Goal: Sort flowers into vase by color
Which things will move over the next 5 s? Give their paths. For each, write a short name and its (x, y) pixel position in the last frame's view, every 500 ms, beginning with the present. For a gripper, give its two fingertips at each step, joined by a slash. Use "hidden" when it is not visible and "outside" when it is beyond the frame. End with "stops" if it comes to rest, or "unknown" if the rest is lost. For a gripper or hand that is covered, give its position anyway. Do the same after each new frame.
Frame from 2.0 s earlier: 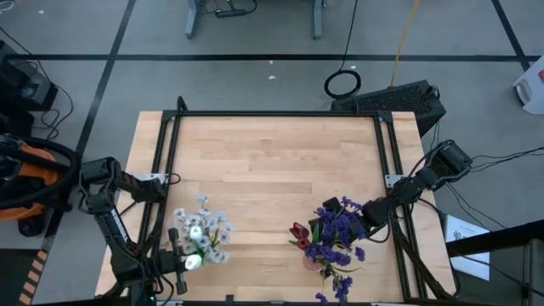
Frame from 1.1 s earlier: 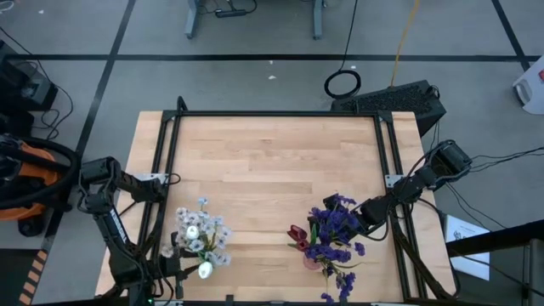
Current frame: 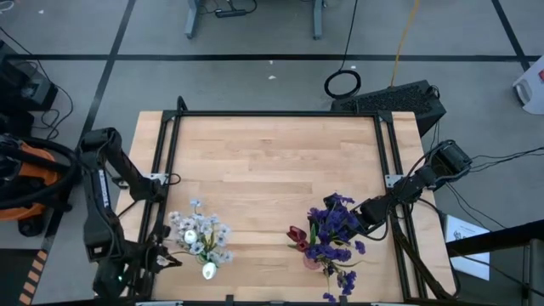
purple flower sprig: (333, 224) (333, 224) (326, 221) (322, 219) (318, 219) (311, 218) stops
robot's left gripper: (183, 264)/(183, 265) (164, 263)/(164, 263) (161, 235)/(161, 235) (180, 189)/(180, 189) (196, 181)/(196, 181) (207, 183)/(207, 183) (228, 178)/(228, 178) (225, 180)/(225, 180) (215, 178)/(215, 178) (214, 183)/(214, 183) (217, 186)/(217, 186)
robot's right gripper: (308, 217)/(308, 217) (308, 215)/(308, 215) (307, 210)/(307, 210) (306, 208)/(306, 208) (305, 204)/(305, 204) (298, 194)/(298, 194) (294, 182)/(294, 182) (296, 182)/(296, 182) (297, 182)/(297, 182) (297, 186)/(297, 186) (297, 188)/(297, 188)

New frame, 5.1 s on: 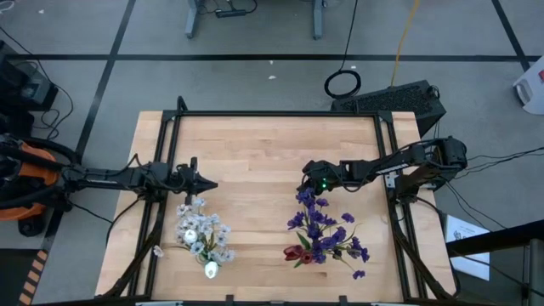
robot's right gripper: (297, 189)/(297, 189) (297, 190)/(297, 190) (297, 190)/(297, 190) (296, 191)/(296, 191) (305, 187)/(305, 187) (329, 174)/(329, 174) (346, 176)/(346, 176) (342, 179)/(342, 179) stops

